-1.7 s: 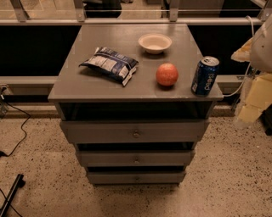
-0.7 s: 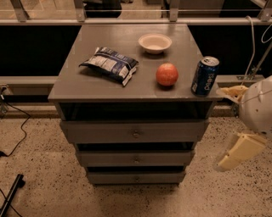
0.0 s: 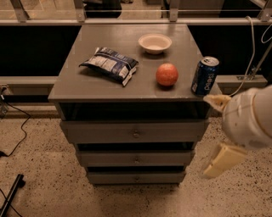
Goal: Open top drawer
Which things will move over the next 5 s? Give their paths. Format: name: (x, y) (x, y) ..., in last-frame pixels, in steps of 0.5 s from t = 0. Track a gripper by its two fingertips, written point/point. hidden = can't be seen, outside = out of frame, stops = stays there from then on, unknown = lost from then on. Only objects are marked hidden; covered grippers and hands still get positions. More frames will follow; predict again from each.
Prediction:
grey top drawer: (135, 126) (135, 126) (135, 126) (135, 126) (135, 126) (135, 126) (135, 126) (135, 126) (135, 127) (135, 129) (135, 135)
robot gripper with yellow fingers: (204, 98)/(204, 175) (192, 114)/(186, 182) (184, 118)/(177, 183) (174, 118)/(171, 181) (164, 121)/(166, 179) (159, 121)/(164, 173) (159, 115)/(163, 161) (159, 110)/(161, 152) (158, 114)/(159, 142) (159, 121)/(159, 135) (161, 134)/(162, 142)

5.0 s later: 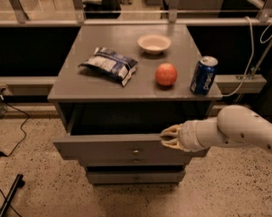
grey top drawer: (135, 135) (135, 135) (135, 135) (135, 135) (135, 135) (135, 135) (135, 135) (135, 136) (135, 139) (135, 143) (135, 143)
robot gripper with yellow fingers: (161, 134)/(162, 142) (163, 140)/(164, 145) (165, 139)/(164, 149) (167, 130)/(168, 155) (170, 112)/(178, 168) (173, 121)/(181, 168) (174, 129)/(182, 168) (175, 132)/(183, 171) (174, 140)/(184, 177) (173, 148)/(184, 181) (176, 143)/(189, 183)

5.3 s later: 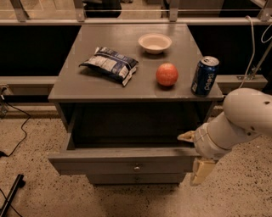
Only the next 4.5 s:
grey top drawer: (135, 143) (135, 143) (135, 143) (135, 143) (135, 143) (135, 144) (135, 147) (135, 149) (135, 151) (135, 153)
robot gripper with yellow fingers: (178, 138)/(193, 184) (182, 121)/(198, 174) (181, 118)/(190, 151) (176, 129)/(178, 139) (172, 140)/(173, 142) (167, 147)/(169, 149) (166, 151)/(168, 154) (172, 153)/(173, 156) (177, 154)/(179, 158) (181, 155)/(183, 159)

